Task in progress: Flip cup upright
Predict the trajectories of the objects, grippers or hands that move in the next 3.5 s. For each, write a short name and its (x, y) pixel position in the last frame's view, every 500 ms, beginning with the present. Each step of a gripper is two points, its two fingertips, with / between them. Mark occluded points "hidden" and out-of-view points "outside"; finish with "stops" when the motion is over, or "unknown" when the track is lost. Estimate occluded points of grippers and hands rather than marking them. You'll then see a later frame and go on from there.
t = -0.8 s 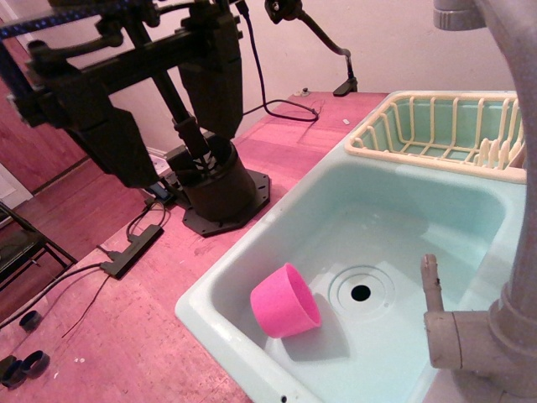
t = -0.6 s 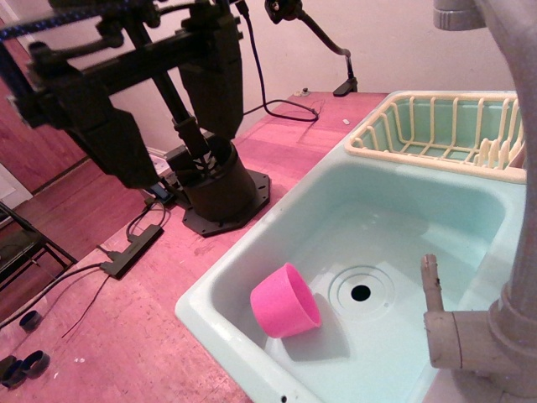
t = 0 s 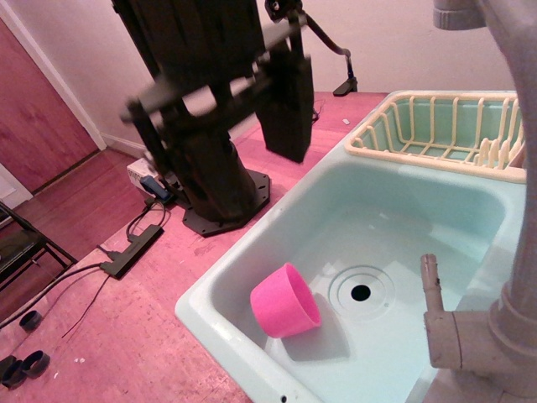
pink plastic cup: (285, 302) (285, 302) (285, 302) (281, 305) (275, 309) (272, 310) (282, 299) (292, 288)
black robot gripper: (226, 218)/(294, 160) (244, 262)/(292, 217) (265, 288)/(306, 244) (263, 305)/(303, 263) (247, 315)/(289, 275) (236, 321)/(276, 284) (245, 309)/(274, 282) (255, 296)/(271, 279)

